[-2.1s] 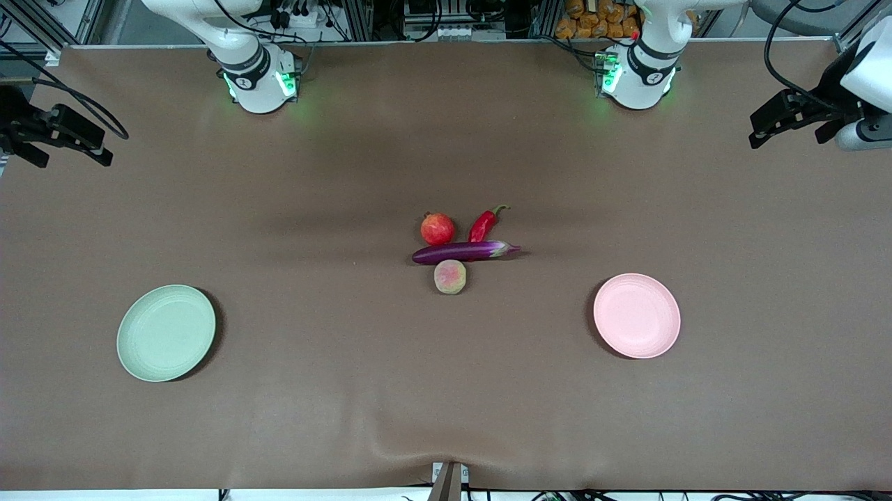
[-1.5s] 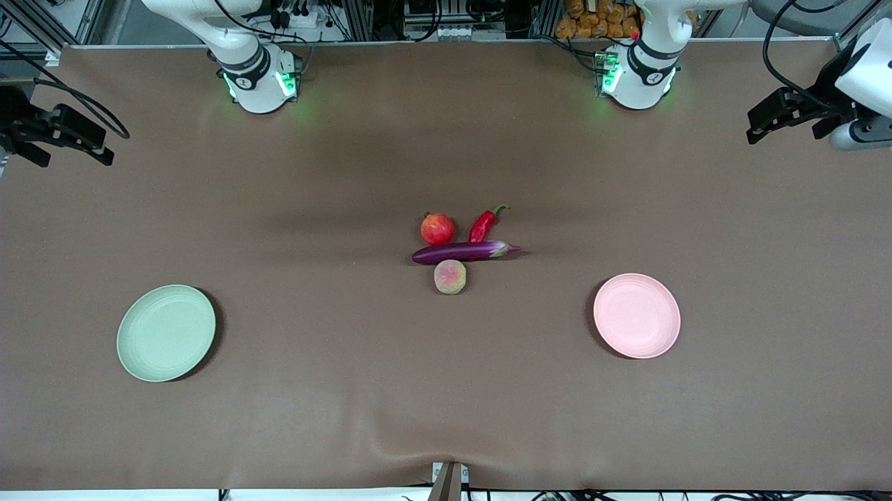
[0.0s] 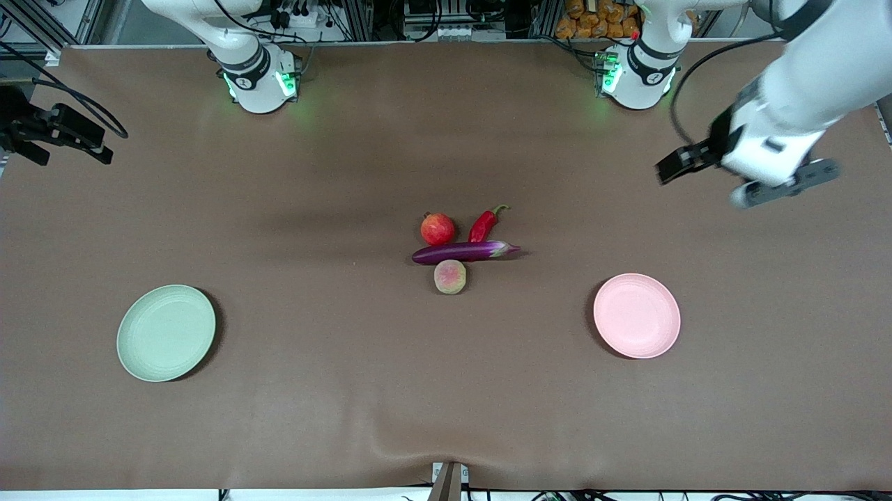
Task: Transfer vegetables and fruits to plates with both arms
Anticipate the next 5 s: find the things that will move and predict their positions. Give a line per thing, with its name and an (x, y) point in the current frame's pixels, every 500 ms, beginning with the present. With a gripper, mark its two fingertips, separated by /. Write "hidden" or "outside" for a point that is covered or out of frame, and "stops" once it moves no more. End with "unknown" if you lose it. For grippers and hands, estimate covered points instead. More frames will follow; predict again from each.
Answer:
purple eggplant: (464, 252) (464, 252) (464, 252) (464, 252) (464, 252) (460, 253) (460, 257) (519, 270) (591, 283) (647, 297) (646, 306)
robot's left gripper: (663, 180)/(712, 164) (544, 229)/(577, 199) (497, 254)/(509, 217) (484, 260)/(489, 225) (483, 265)/(487, 231) (485, 259)/(486, 243) (480, 265)/(482, 252) (563, 291)/(568, 277) (652, 310)/(658, 298) (667, 315)/(673, 303) (665, 324)/(671, 311)
robot's right gripper: (49, 159)/(109, 158) (49, 159)/(109, 158) (49, 159)/(108, 158) (50, 158)/(109, 157) (43, 158)/(102, 158) (40, 157)/(99, 158) (41, 157)/(100, 158) (75, 194)/(129, 195) (154, 257)/(201, 256) (281, 275)/(321, 288) (383, 295)/(416, 313)

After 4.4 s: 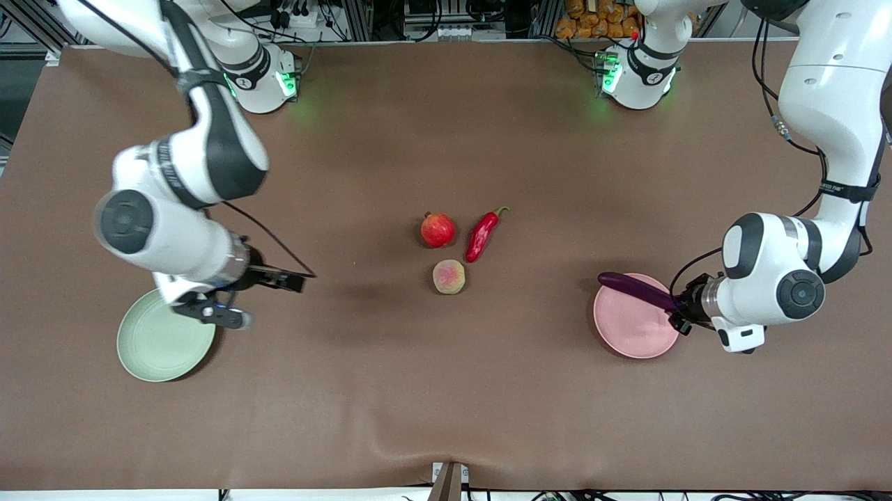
pink-green peach: (449, 277) (449, 277) (449, 277) (449, 277) (440, 281) (344, 298) (186, 303) (153, 309) stops
red chili pepper: (482, 234) (482, 234) (482, 234) (482, 234) (482, 234) (482, 234) (482, 234) (482, 234) (481, 234) (501, 254) (521, 274)
robot's left gripper: (670, 313)/(676, 301) (665, 324)/(671, 312) (663, 332)/(678, 301) (618, 314)/(634, 278) (571, 292)/(581, 254) (523, 268)/(537, 233) (470, 237)/(502, 220) (467, 222)/(502, 219) (468, 229)/(500, 233) (481, 240)/(495, 241) (508, 275)/(523, 275)
robot's right gripper: (253, 276)/(295, 285) (368, 293)/(402, 311) (421, 276)/(455, 291) (428, 269)/(462, 280) (427, 275)/(454, 285) (331, 300)/(361, 314) (164, 305)/(196, 311) (131, 311)/(162, 311) (128, 312)/(158, 312) (132, 316)/(170, 314) (177, 291)/(212, 302)

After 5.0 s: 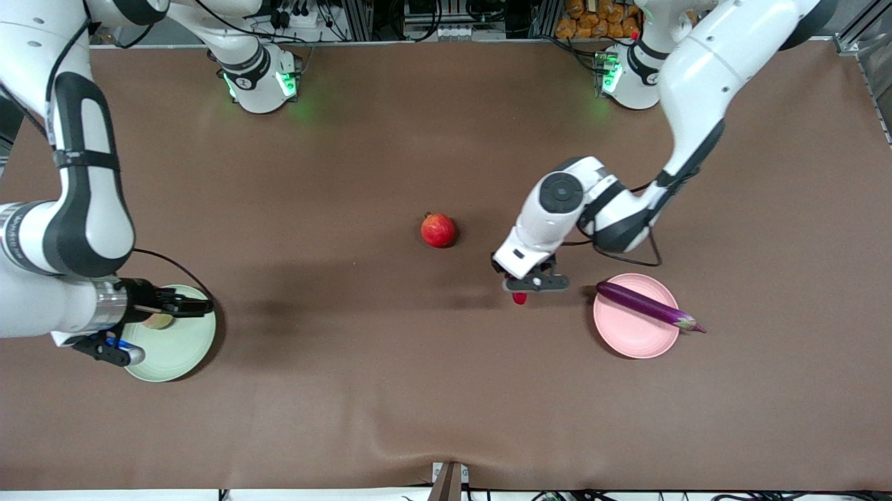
red chili pepper: (521, 274) (561, 292) (593, 307) (613, 319) (632, 330) (647, 340) (640, 340) stops
red pomegranate: (438, 230) (438, 230) (438, 230) (438, 231) (439, 232) (423, 237) (315, 266) (227, 295) (179, 326) (176, 344) (180, 348)
robot's left gripper: (508, 275)/(523, 275) (550, 293)/(565, 291) (579, 313)/(593, 307) (617, 332)/(627, 322) (667, 350)/(675, 337) (642, 352)/(647, 337) (637, 356)/(647, 328) (641, 349)/(658, 313) (673, 303)/(705, 271) (705, 264)/(754, 245) (728, 232)/(782, 219)
robot's right gripper: (177, 291)/(212, 302) (291, 264)/(327, 283) (395, 224)/(425, 248) (423, 214)/(449, 240) (421, 219)/(446, 244) (425, 219)/(447, 241) (346, 244)/(373, 266) (181, 298)/(216, 308) (146, 326)/(180, 332) (152, 330)/(190, 336) (151, 321)/(194, 324)

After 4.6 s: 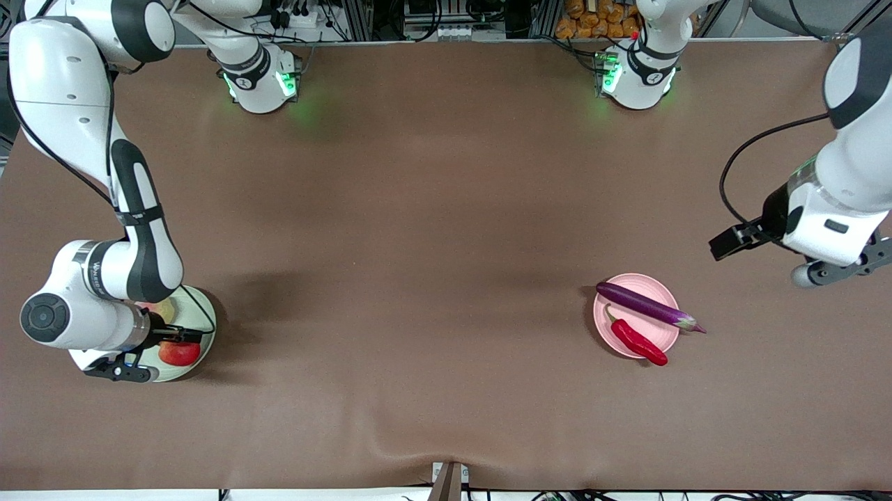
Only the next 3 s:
robot's left gripper: (715, 257)/(765, 239) (726, 227)/(782, 214) (735, 192)/(789, 181) (731, 176)/(784, 166) (734, 156)/(790, 149) (752, 156)/(809, 149) (760, 153)/(820, 146)
robot's right gripper: (156, 329)/(194, 334) (141, 313)/(187, 315) (93, 268)/(148, 268) (32, 200)/(97, 195) (35, 190)/(100, 179) (41, 190)/(105, 178) (48, 186)/(110, 174)

